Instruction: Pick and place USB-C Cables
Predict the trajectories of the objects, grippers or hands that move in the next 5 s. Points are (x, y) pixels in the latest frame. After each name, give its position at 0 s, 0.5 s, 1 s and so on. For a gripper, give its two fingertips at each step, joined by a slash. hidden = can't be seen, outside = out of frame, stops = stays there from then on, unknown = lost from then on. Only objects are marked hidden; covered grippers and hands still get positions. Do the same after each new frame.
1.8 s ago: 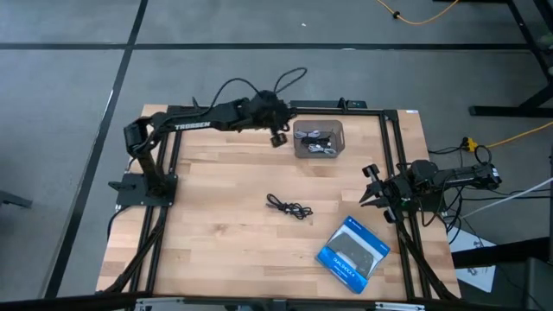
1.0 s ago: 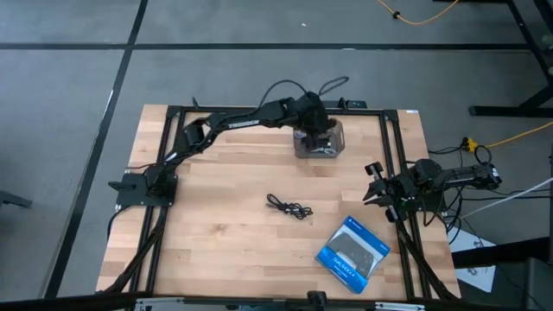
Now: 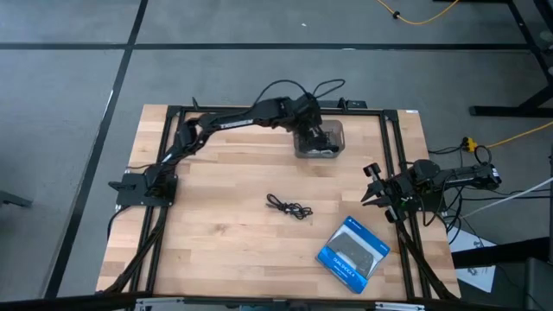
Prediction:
robot's left gripper: (313, 128)/(314, 135) (264, 158)/(265, 166) (218, 176)/(217, 184) (212, 173)/(213, 180) (220, 179)/(219, 187) (220, 188)/(218, 196) (220, 188)/(218, 196) (222, 171)/(222, 179) stops
robot's right gripper: (363, 204)/(362, 202) (364, 204)/(362, 201) (365, 200)/(363, 197) (364, 197)/(362, 194) (364, 197)/(362, 194) (364, 197)/(362, 194) (363, 197)/(362, 194) (362, 198)/(361, 195) (369, 184)/(368, 181) (378, 170)/(377, 166) (322, 160)/(322, 157)

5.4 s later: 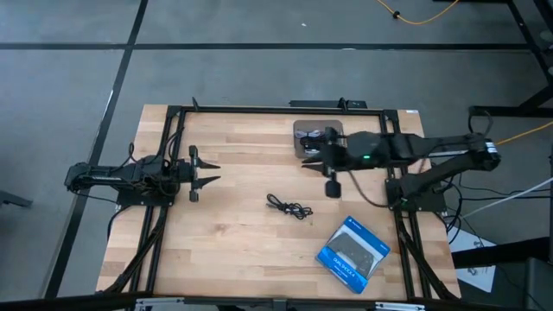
black bundled USB-C cable: (289, 207) (289, 207) (289, 207) (289, 207) (289, 207) (289, 207) (289, 207) (290, 207) (288, 199) (291, 155) (309, 143)
robot's right gripper: (304, 166)/(304, 163) (290, 179)/(290, 177) (287, 189)/(287, 187) (290, 191)/(291, 189) (287, 206)/(287, 204) (285, 216)/(285, 208) (288, 214)/(289, 204) (290, 212)/(291, 203) (291, 206)/(292, 203) (291, 160)/(292, 157) (310, 126)/(312, 124)

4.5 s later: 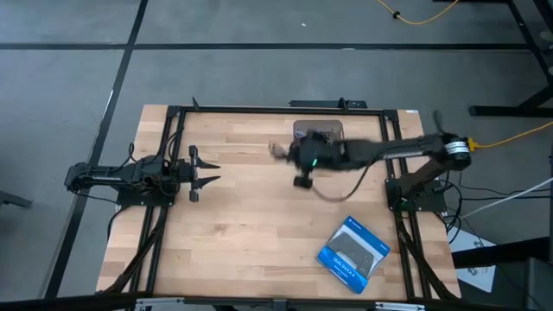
black bundled USB-C cable: (291, 155) (309, 143) (316, 138) stops
robot's right gripper: (291, 160)/(292, 157) (310, 126)/(312, 124) (319, 135)/(321, 131) (316, 142)/(320, 136) (317, 147)/(321, 140) (326, 169)/(327, 159) (340, 184)/(339, 175) (347, 186)/(345, 177) stops

